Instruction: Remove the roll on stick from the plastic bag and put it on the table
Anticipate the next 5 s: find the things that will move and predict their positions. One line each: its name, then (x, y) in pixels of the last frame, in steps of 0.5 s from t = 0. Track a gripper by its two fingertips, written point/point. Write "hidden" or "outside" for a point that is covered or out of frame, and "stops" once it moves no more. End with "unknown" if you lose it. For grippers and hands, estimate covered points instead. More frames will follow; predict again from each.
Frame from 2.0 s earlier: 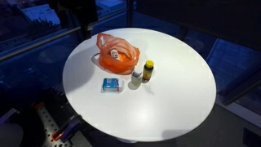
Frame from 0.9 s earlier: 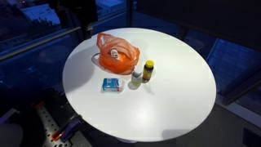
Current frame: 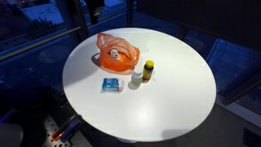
gripper: (94, 25)/(75, 17) (105, 16)/(89, 10) (114, 22)/(96, 17) (120, 31)/(101, 26) (120, 31)/(101, 26) (125, 36)/(108, 32) (126, 43)/(110, 39) (124, 46)/(108, 43) (124, 43)/(108, 42) (125, 43)/(108, 42) (123, 48)/(108, 47)

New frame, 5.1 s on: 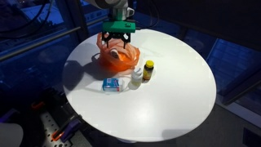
white roll-on stick: (115, 55) (115, 55) (115, 55) (115, 55) (114, 55) (115, 52) (118, 49) (120, 49) (116, 48) (110, 41) (106, 36)
gripper: (123, 48)/(108, 47) (123, 52)/(109, 51) (122, 54)/(108, 54) (120, 55)/(107, 56) (117, 55)/(108, 56) (117, 53)/(110, 53) (122, 48)/(114, 49) (124, 50)/(116, 50) (120, 50)/(112, 50) (114, 43)/(106, 43) (109, 37)/(99, 36)

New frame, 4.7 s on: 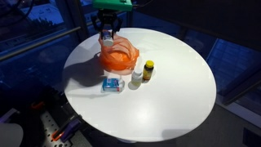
white roll-on stick: (108, 37) (105, 36) (102, 36) (99, 38) (94, 41) (90, 43) (88, 46) (88, 51) (87, 56) (88, 58) (89, 60)
gripper: (112, 39)/(102, 39) (108, 36)/(97, 35) (107, 36)/(97, 35) (102, 40)/(92, 39) (93, 42)/(83, 42) (90, 44)/(81, 44) (93, 47)/(84, 48) (93, 51)/(85, 51) (92, 56)/(85, 55) (94, 59)/(87, 57) (97, 52)/(84, 49)

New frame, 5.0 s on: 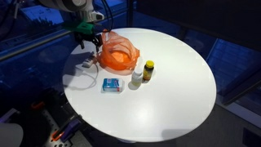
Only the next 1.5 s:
gripper: (97, 52)/(84, 49) (101, 40)/(87, 37) (107, 33)/(91, 30) (113, 25)/(96, 22)

